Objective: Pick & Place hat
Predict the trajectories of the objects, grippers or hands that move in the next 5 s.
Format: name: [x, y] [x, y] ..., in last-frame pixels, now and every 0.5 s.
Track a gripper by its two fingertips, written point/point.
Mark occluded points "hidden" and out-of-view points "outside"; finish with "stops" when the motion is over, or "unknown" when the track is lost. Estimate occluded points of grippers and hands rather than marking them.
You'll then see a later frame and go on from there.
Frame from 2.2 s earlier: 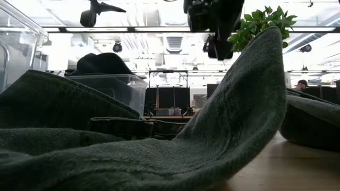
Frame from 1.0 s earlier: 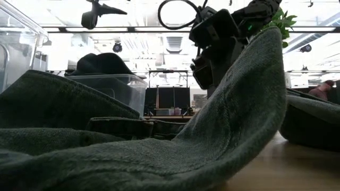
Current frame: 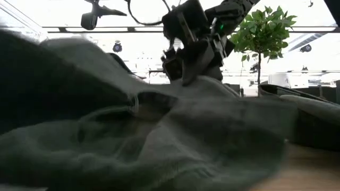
dark green denim cap: [130, 121] [125, 70] [144, 52] [138, 29] [136, 16] [134, 4] [91, 2] [31, 2] [3, 10] [3, 33] [4, 84]
clear plastic bin: [13, 72] [13, 72] [13, 72] [13, 72] [13, 72] [13, 72] [13, 72] [13, 72] [15, 72] [20, 74] [23, 75]
robot's left gripper: [124, 15]/[128, 4] [126, 12]/outside [127, 8]/outside [129, 11]/outside [132, 14]/[132, 14] outside outside outside outside outside outside
robot's right gripper: [189, 88]/[189, 88] [175, 48]/[176, 49] [181, 33]/[181, 33] [175, 19]/[175, 19] [176, 21]/[176, 22] [170, 8]/[173, 17] [172, 16]/[177, 26] [174, 21]/[178, 29] stops

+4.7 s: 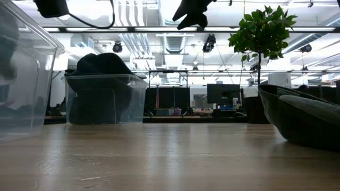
dark green denim cap: [3, 45] [4, 110] [4, 123] stops
gray-green baseball cap: [309, 117] [309, 117] [309, 117] [309, 117] [309, 117] [310, 116] [312, 115] [314, 113] [303, 113] [282, 104] [258, 53]
robot's left gripper: outside outside outside [137, 17]/[143, 6] [155, 25]/[162, 15] [160, 14]/[164, 4] [162, 10]/outside [163, 9]/outside [163, 9]/outside [163, 8]/outside [162, 4]/outside
robot's right gripper: [173, 20]/[177, 28] [181, 26]/[184, 33] [212, 18]/[209, 32] [249, 14]/[242, 32] [322, 9]/[310, 31] outside outside outside outside outside [278, 44]/[278, 44]

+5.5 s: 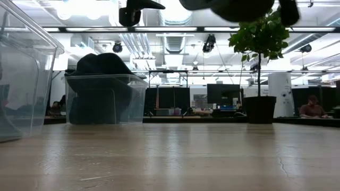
gray-green baseball cap: [234, 3] hidden hidden hidden hidden hidden hidden hidden [163, 14] [151, 23] [151, 24]
robot's left gripper: [162, 6]/outside outside outside outside outside outside outside outside [124, 5]/[124, 5] [102, 2]/[102, 1] [104, 1]/[104, 1]
robot's right gripper: [231, 4]/[231, 4] outside outside outside outside outside outside outside outside outside outside

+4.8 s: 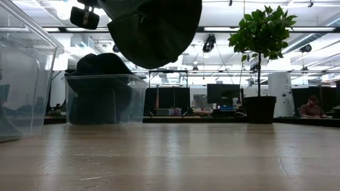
gray-green baseball cap: [151, 25] [150, 21] [149, 16] [146, 12] [140, 8] [134, 4] [128, 2] [123, 1] hidden [62, 5] [41, 16]
robot's left gripper: [104, 1]/[104, 1] outside outside [113, 2]/outside outside outside outside outside outside outside [7, 5]/[7, 5]
robot's right gripper: outside outside/[165, 2] outside outside outside outside outside outside outside/[176, 1] [173, 2]/[181, 5] [174, 4]/[181, 6]

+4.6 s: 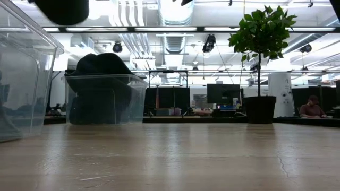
dark green denim cap: [4, 123] [3, 121] [3, 103] stops
gray-green baseball cap: [62, 5] [36, 19] [40, 21] [39, 21] [38, 21] [38, 21] [36, 20] [27, 11] [24, 10] [25, 14] [25, 17]
robot's left gripper: outside [4, 9]/[5, 9] [9, 9]/[15, 9] outside outside [79, 21]/[83, 16] [85, 58]/[85, 55] [49, 41]/[47, 36] [42, 44]/[39, 39] [71, 20]/[70, 13] outside
robot's right gripper: [173, 2]/[181, 5] [174, 4]/[181, 7] [175, 5]/[181, 7] [174, 5]/[180, 7] outside [163, 10]/[168, 21] [161, 11]/[167, 23] [160, 11]/[166, 23] [158, 10]/[164, 22] [159, 6]/[164, 18] outside

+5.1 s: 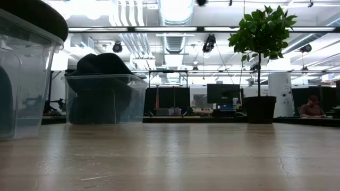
robot's left gripper: outside outside outside [64, 1]/outside [77, 22]/[73, 17] [81, 31]/[78, 27] stops
robot's right gripper: outside outside outside/[237, 10] [257, 16]/[249, 27] [261, 35]/[254, 44] [261, 40]/[253, 48] stops

